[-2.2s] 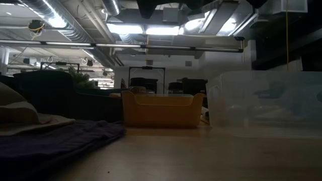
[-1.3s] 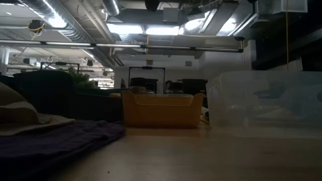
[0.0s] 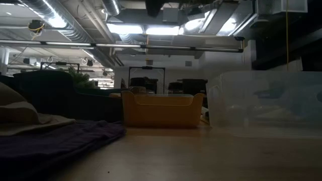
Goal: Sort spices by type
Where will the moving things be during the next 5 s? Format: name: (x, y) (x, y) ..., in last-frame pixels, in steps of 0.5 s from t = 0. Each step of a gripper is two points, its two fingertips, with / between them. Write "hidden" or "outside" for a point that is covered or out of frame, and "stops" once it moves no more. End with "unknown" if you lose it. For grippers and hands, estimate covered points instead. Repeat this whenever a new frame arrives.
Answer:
tall spice bottle with yellow lid: (200, 1) (214, 6) (236, 17) (258, 35) (285, 72) (295, 91) (298, 95) stops
robot's right gripper: outside outside outside/(227, 13) (260, 23)/(248, 34) (285, 60)/(270, 64) (295, 82)/(279, 83) (306, 81)/(282, 84) (304, 69)/(279, 75) (282, 49)/(265, 54) (243, 62)/(241, 63) (240, 86)/(239, 86)

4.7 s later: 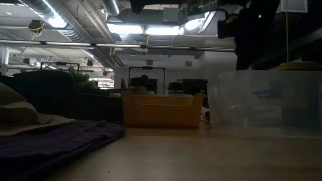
small glass spice jar: (240, 114) (240, 113) (239, 113) (239, 113) (233, 104) (202, 68) (183, 28) (181, 15) (180, 4) (179, 6) (176, 10)
robot's left gripper: outside outside outside (181, 2)/outside (181, 1)/outside (181, 1)/outside (175, 2)/outside (175, 5)/outside (175, 6)/outside (176, 2)/outside (173, 11)/(175, 2)
robot's right gripper: (237, 73)/(237, 74) (241, 93)/(239, 91) (242, 107)/(241, 103) (241, 117)/(240, 112) (236, 109)/(234, 106) (202, 69)/(201, 70) (188, 32)/(186, 36) (188, 11)/(184, 18) outside/(178, 8) outside/(178, 9) (187, 9)/(183, 17)

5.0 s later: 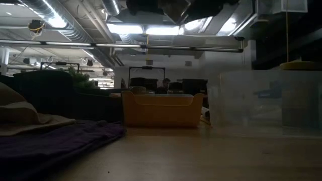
small glass spice jar: (176, 10) (161, 51) (149, 82) (143, 96) (141, 101) (140, 103) (140, 103) (142, 103) stops
yellow plastic bin: (163, 110) (163, 110) (163, 110) (160, 110) (157, 110) (155, 110) stops
robot's left gripper: (173, 11)/(175, 2) (155, 49)/(160, 44) (147, 86)/(153, 82) (139, 98)/(145, 95) (138, 104)/(144, 102) (138, 106)/(145, 105) (137, 106)/(146, 104) (141, 98)/(150, 93) (147, 87)/(155, 81) stops
robot's right gripper: (187, 9)/(183, 17) (208, 35)/(200, 38) (209, 36)/(201, 38) (208, 35)/(201, 38) (208, 35)/(201, 38) (209, 36)/(201, 38) (210, 36)/(202, 39) (221, 34)/(212, 37) (261, 52)/(253, 51) (287, 86)/(278, 81) (278, 96)/(272, 95)

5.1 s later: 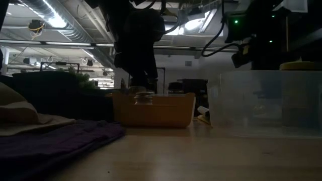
small glass spice jar: (268, 113) (268, 113) (268, 113) (268, 113) (268, 113) (268, 113) (267, 113) (266, 113) (264, 113) (250, 105) (221, 83)
robot's left gripper: (148, 85)/(155, 79) (148, 85)/(155, 79) (148, 85)/(155, 79) (147, 85)/(155, 79) (147, 85)/(155, 79) (147, 85)/(155, 79) (147, 85)/(155, 79) (147, 85)/(155, 79) (147, 85)/(155, 79) (149, 79)/(156, 72) (166, 62)/(169, 53)
robot's right gripper: (272, 96)/(268, 95) (262, 96)/(260, 96) (260, 96)/(261, 96) (259, 96)/(261, 96) (261, 96)/(262, 96) (260, 96)/(261, 95) (262, 104)/(262, 102) (264, 112)/(264, 109) (265, 114)/(265, 111) (253, 101)/(254, 101) (220, 75)/(222, 79)

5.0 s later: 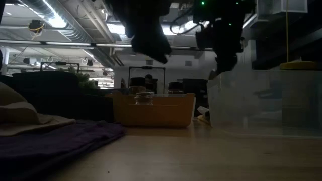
small glass spice jar: (221, 83) (204, 59) (201, 39) (199, 35) (197, 30) (195, 26) (192, 29) (182, 42) (166, 62) (165, 77) (171, 90)
robot's left gripper: (166, 62)/(169, 53) (183, 44)/(183, 39) (193, 24)/(189, 19) (195, 13)/(188, 10) (196, 12)/(190, 9) (195, 14)/(191, 12) (195, 16)/(191, 14) (187, 28)/(182, 25) (166, 60)/(161, 58) (173, 68)/(173, 66) (175, 87)/(176, 87)
robot's right gripper: (220, 75)/(222, 79) (203, 52)/(201, 63) (202, 28)/(193, 43) (192, 2)/(184, 23) outside/(179, 18) outside/(179, 19) (181, 3)/(176, 30) (204, 34)/(200, 56) (207, 51)/(205, 66) (197, 45)/(195, 61) (198, 28)/(195, 44)

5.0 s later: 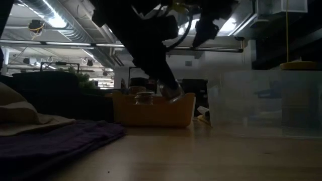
small glass spice jar: (144, 103) (142, 103) (140, 103) (139, 103) (137, 103) (135, 103) stops
small glass spice jar: (171, 90) (163, 99) (161, 100) (160, 101) (158, 102) (156, 103) stops
robot's left gripper: (175, 87)/(176, 87) (170, 96)/(171, 97) (168, 98)/(168, 98) (168, 98)/(168, 99) (169, 97)/(168, 98) (180, 74)/(181, 73) (182, 64)/(183, 61) stops
robot's right gripper: (198, 28)/(195, 44) (194, 19)/(191, 36) (194, 19)/(191, 36) (194, 19)/(191, 36) (195, 19)/(191, 37) (226, 34)/(219, 47) (245, 32)/(237, 39) (258, 68)/(257, 67) (252, 77)/(257, 81) (251, 98)/(256, 99) (253, 110)/(256, 109)

